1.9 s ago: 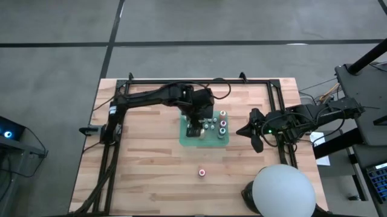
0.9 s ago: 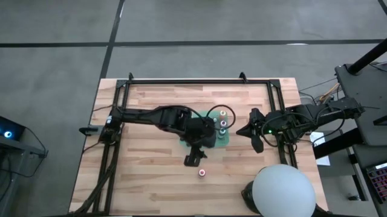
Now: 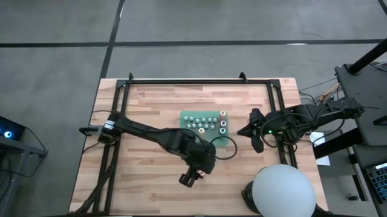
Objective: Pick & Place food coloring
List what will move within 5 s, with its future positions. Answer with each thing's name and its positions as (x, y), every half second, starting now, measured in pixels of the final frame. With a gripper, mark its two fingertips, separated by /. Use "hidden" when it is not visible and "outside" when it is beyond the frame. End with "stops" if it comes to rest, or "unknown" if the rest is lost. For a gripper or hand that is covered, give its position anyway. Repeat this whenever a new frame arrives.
pink food coloring bottle: (202, 174) (202, 174) (202, 174) (202, 174) (202, 174) (202, 174) (202, 174) (202, 174) (202, 161) (203, 148) (201, 137)
robot's left gripper: (207, 169)/(203, 177) (206, 170)/(202, 177) (207, 167)/(203, 174) (209, 168)/(206, 175) (207, 169)/(203, 176) (204, 168)/(200, 175) (203, 169)/(201, 175) (203, 170)/(201, 174) (208, 159)/(206, 163) (209, 146)/(208, 150) (200, 132)/(199, 137)

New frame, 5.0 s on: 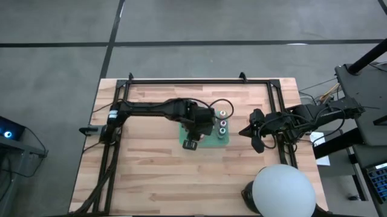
pink food coloring bottle: (201, 137) (195, 130) (191, 125) (183, 120) (175, 113) (181, 115) (186, 123) (188, 126) (189, 129) (190, 131) (190, 133)
robot's left gripper: (200, 132)/(199, 137) (192, 125)/(192, 129) (188, 122)/(187, 126) (182, 116)/(181, 121) (173, 108)/(173, 112) (179, 109)/(179, 114) (183, 117)/(184, 121) (186, 120)/(186, 124) (186, 125)/(186, 129) (189, 126)/(189, 130) (189, 127)/(190, 131)

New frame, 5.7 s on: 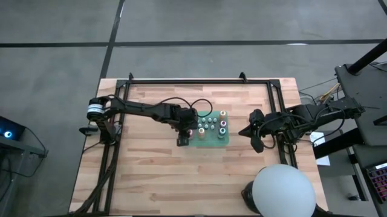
robot's left gripper: (189, 129)/(190, 135) (190, 127)/(190, 133) (188, 123)/(189, 130) (192, 124)/(192, 124) (199, 121)/(199, 121) (204, 115)/(204, 115) (191, 112)/(191, 112) (168, 116)/(168, 116) (160, 122)/(160, 122) (156, 124)/(156, 124) (154, 125)/(154, 125)
robot's right gripper: (239, 134)/(239, 134) (239, 134)/(239, 134) (239, 134)/(239, 134) (239, 134)/(239, 134) (239, 133)/(239, 133) (232, 124)/(232, 124) (227, 127)/(227, 127) (229, 127)/(229, 127) (235, 129)/(235, 129) (241, 128)/(241, 128) (244, 126)/(244, 126)

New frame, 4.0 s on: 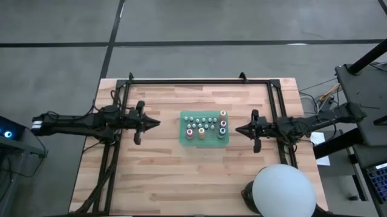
robot's left gripper: (160, 122)/(160, 122) (156, 124)/(156, 124) (154, 125)/(154, 125) (155, 126)/(155, 126) (155, 126)/(155, 126) (155, 126)/(155, 126) (155, 127)/(155, 127) (155, 128)/(155, 128) (155, 128)/(155, 128) (154, 128)/(154, 128) (153, 132)/(153, 132)
robot's right gripper: (235, 129)/(235, 129) (241, 128)/(241, 128) (244, 126)/(244, 126) (244, 127)/(244, 127) (245, 138)/(245, 138) stops

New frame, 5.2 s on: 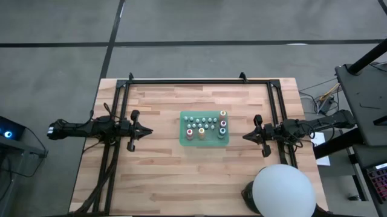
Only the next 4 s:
robot's right gripper: (243, 137)/(243, 137) (243, 137)/(243, 137) (244, 136)/(244, 136) (245, 130)/(245, 130) stops

